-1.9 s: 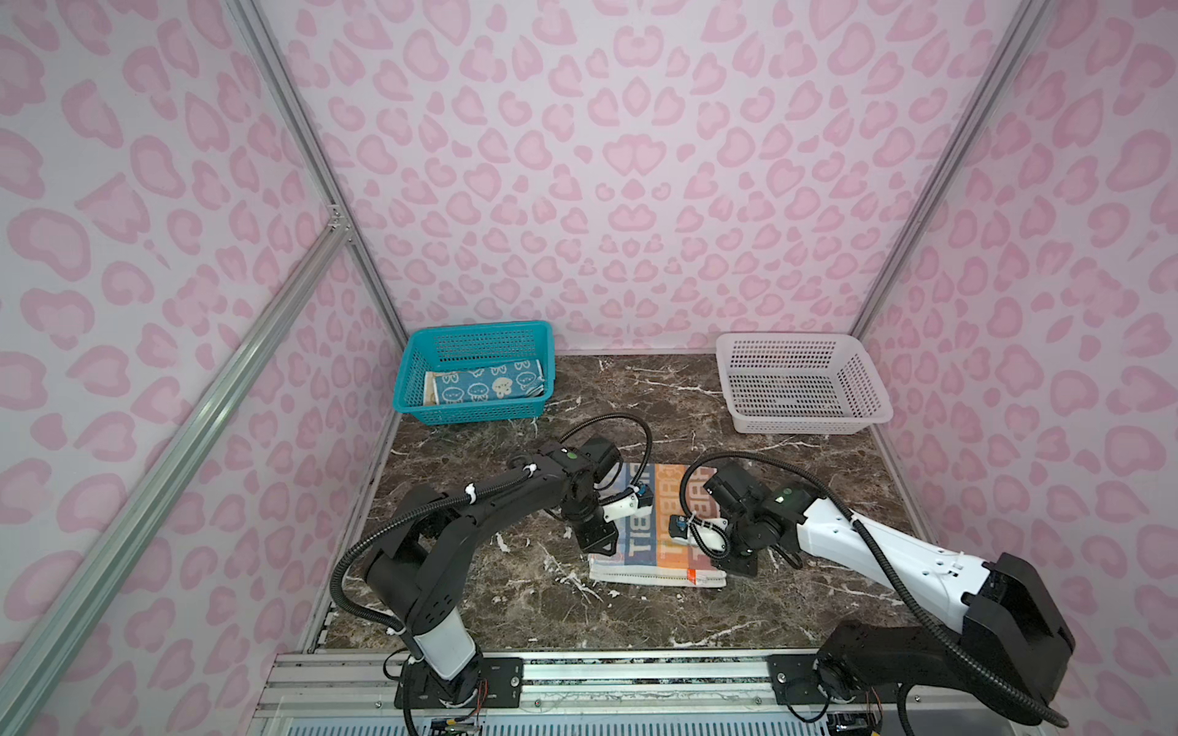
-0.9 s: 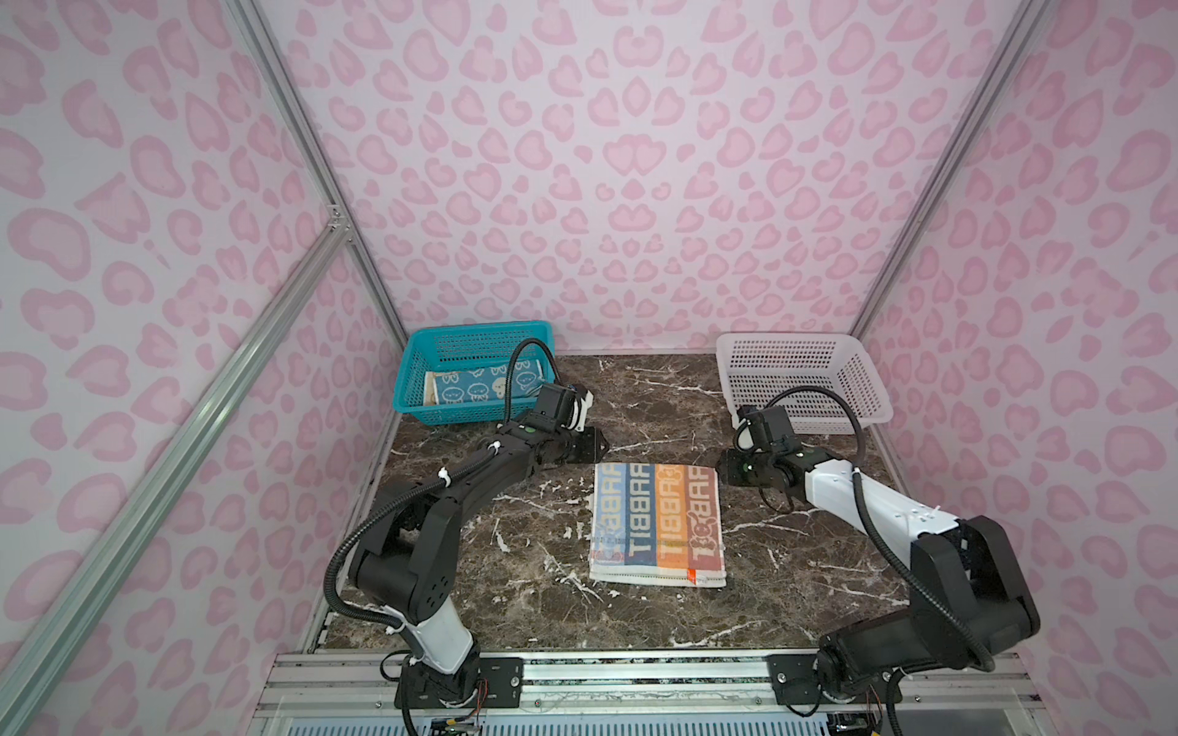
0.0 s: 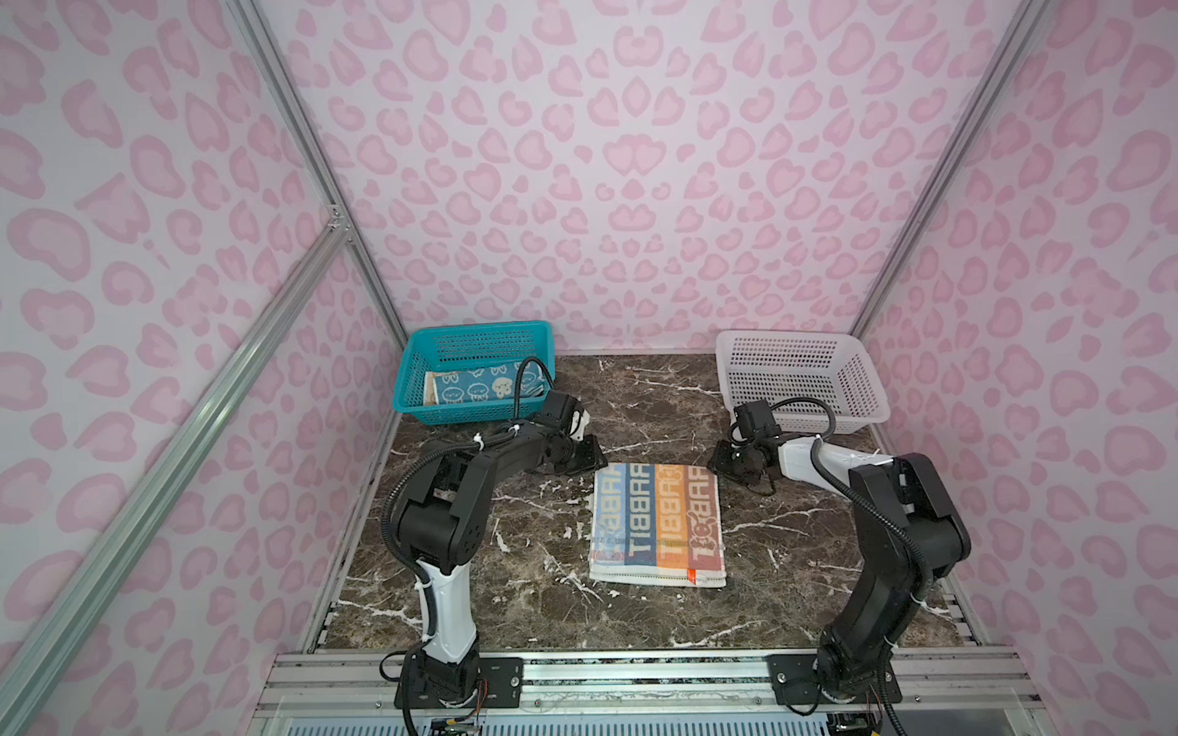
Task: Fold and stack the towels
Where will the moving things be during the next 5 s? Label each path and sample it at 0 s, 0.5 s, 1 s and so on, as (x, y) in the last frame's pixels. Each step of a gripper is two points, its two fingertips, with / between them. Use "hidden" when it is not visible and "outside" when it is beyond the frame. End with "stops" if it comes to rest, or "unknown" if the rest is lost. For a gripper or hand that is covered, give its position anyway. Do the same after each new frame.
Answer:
robot's left gripper: (597, 463)/(607, 460) (599, 468)/(606, 466) (603, 464)/(603, 464) (604, 455)/(604, 455) (603, 471)/(603, 471) (605, 495)/(605, 495) (602, 526)/(602, 526) (590, 538)/(600, 539) (594, 541)/(604, 541) (601, 540)/(601, 540) (598, 558)/(598, 558)
robot's right gripper: (708, 466)/(722, 472) (703, 468)/(711, 471) (707, 467)/(708, 467) (707, 457)/(707, 457) (705, 475)/(705, 475) (717, 507)/(718, 507) (721, 542)/(722, 542) (712, 554)/(726, 556) (711, 559)/(725, 562) (715, 554)/(716, 554) (721, 569)/(722, 570)

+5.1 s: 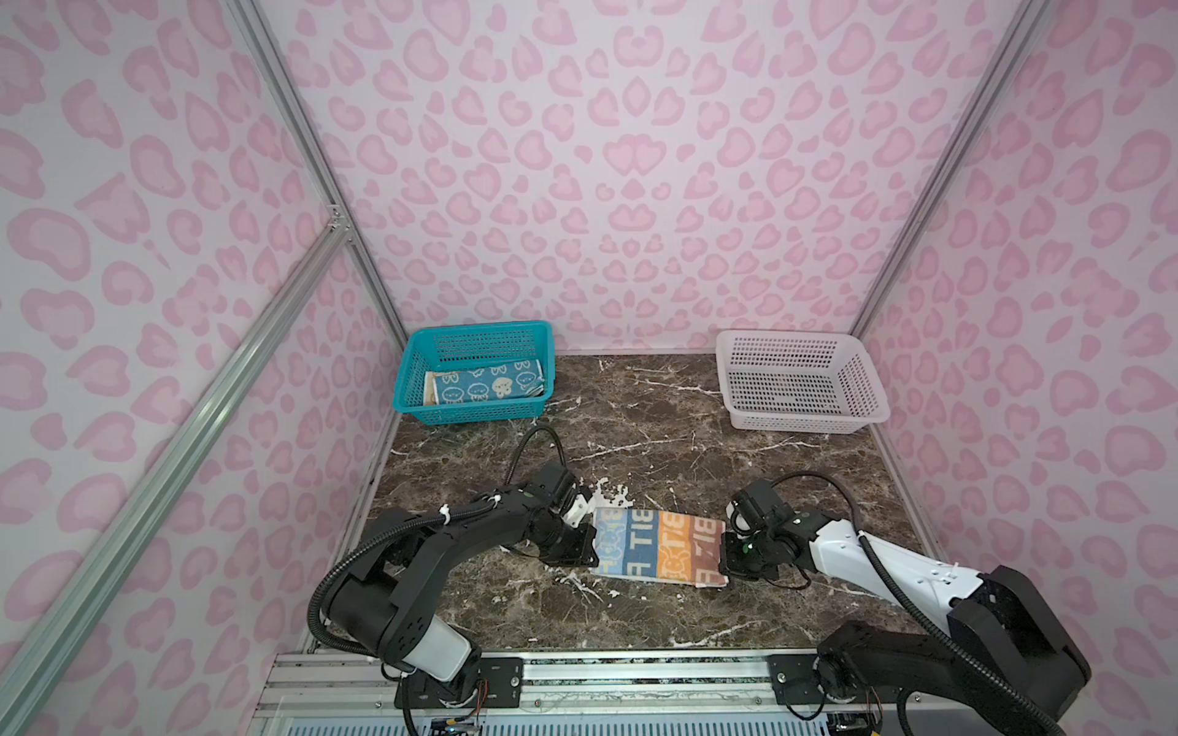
robot's left gripper: (598, 560)/(598, 560) (585, 546)/(602, 547) (613, 519)/(615, 519) (608, 537)/(608, 537) (608, 538)/(608, 538) (608, 537)/(608, 537) (605, 537)/(605, 537) (604, 534)/(604, 534) (596, 488)/(604, 487) (533, 463)/(560, 455) (510, 486)/(545, 468)
robot's right gripper: (720, 569)/(722, 569) (713, 546)/(728, 548) (699, 538)/(700, 538) (707, 540)/(709, 540) (685, 512)/(687, 512) (634, 542)/(635, 541) (686, 545)/(687, 545) (721, 541)/(723, 541) (668, 531)/(705, 506) (637, 571)/(653, 527) (627, 579)/(638, 542)

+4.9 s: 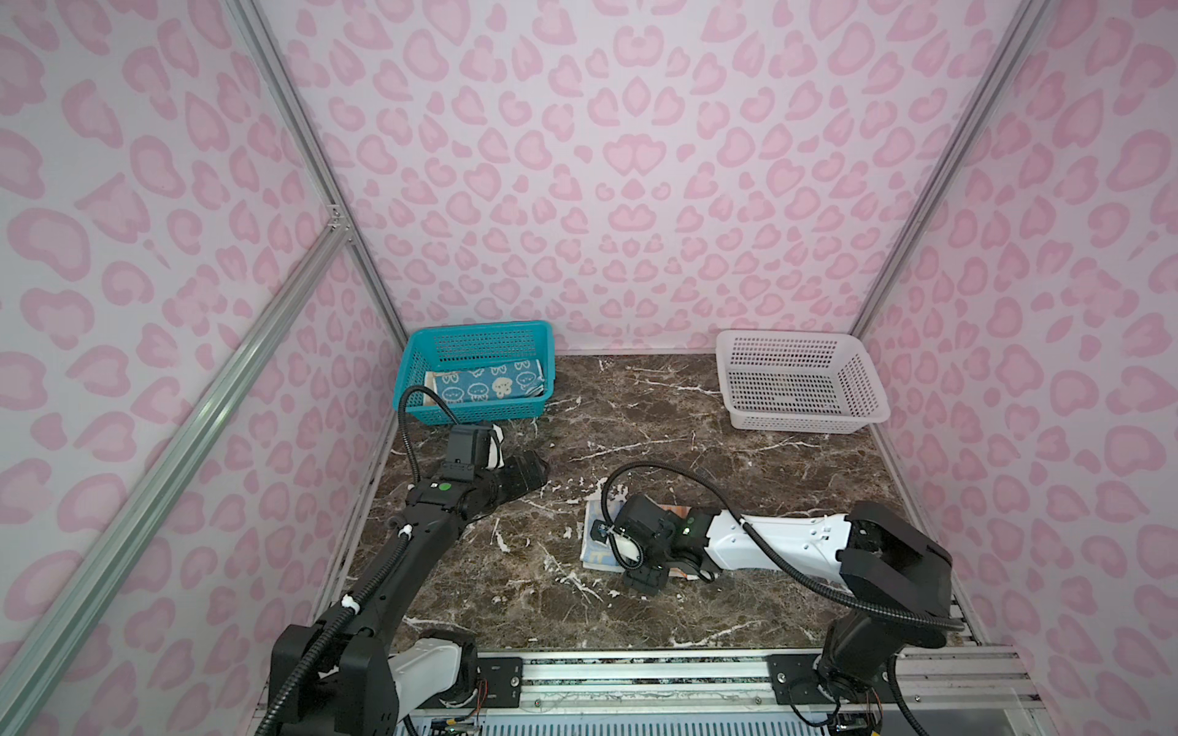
striped lettered towel: (650, 539) (650, 539) (654, 536) (659, 534) (662, 528) (657, 510) (629, 462) (586, 395) (552, 361) (538, 361) (527, 364)
robot's left gripper: (512, 484)/(547, 467) (517, 490)/(551, 472) (551, 514)/(582, 496) (595, 528)/(622, 509) (619, 514)/(625, 509) (624, 496)/(625, 495) (613, 423)/(614, 423) (571, 353)/(572, 353) (531, 332)/(532, 332) (504, 339)/(504, 339) (486, 354)/(487, 354)
robot's right gripper: (629, 580)/(641, 539) (622, 561)/(628, 543) (636, 540)/(639, 535) (634, 535)/(637, 530) (633, 538)/(637, 531) (632, 527)/(663, 493) (658, 474)/(701, 456) (665, 457)/(709, 445) (652, 451)/(694, 437) stops

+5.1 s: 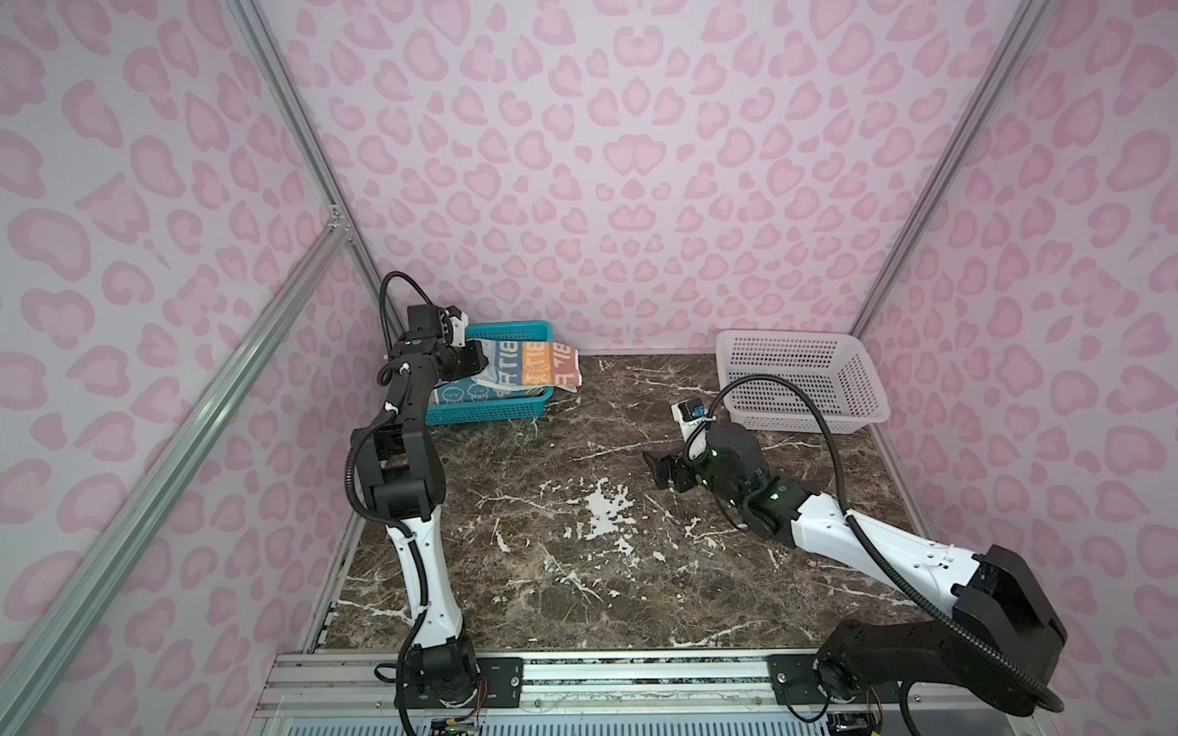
striped lettered towel: (525, 364) (513, 370) (497, 377) (492, 379) (487, 380) stops
robot's left gripper: (485, 358)/(486, 358) (476, 366)/(477, 366) (468, 373)/(469, 372) (457, 372)/(458, 371) (445, 374)/(458, 372) (434, 381)/(461, 375) (440, 402)/(467, 393) (441, 380)/(470, 372) (406, 317)/(447, 313) (431, 422)/(478, 418) (438, 480)/(481, 466)
robot's right gripper: (644, 453)/(685, 435) (640, 456)/(679, 436) (641, 456)/(680, 435) (640, 458)/(679, 437) (639, 460)/(677, 439) (637, 460)/(675, 438) (651, 435)/(693, 415) (666, 435)/(709, 415) (667, 437)/(709, 418) (690, 441)/(736, 425) (747, 449)/(796, 452)

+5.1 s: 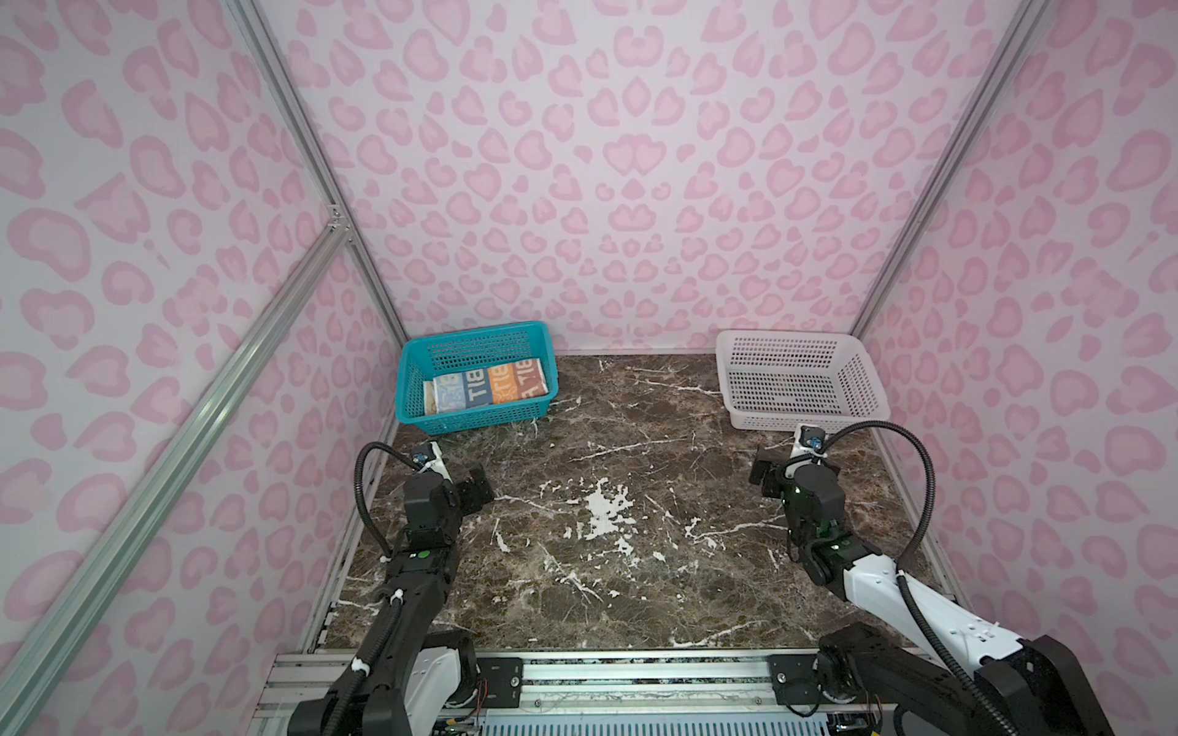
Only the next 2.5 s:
robot's left gripper: (435, 481)/(477, 465) (444, 461)/(486, 452) (453, 449)/(495, 445) stops
robot's right gripper: (761, 446)/(811, 453) (790, 445)/(841, 457) (775, 448)/(825, 452) stops

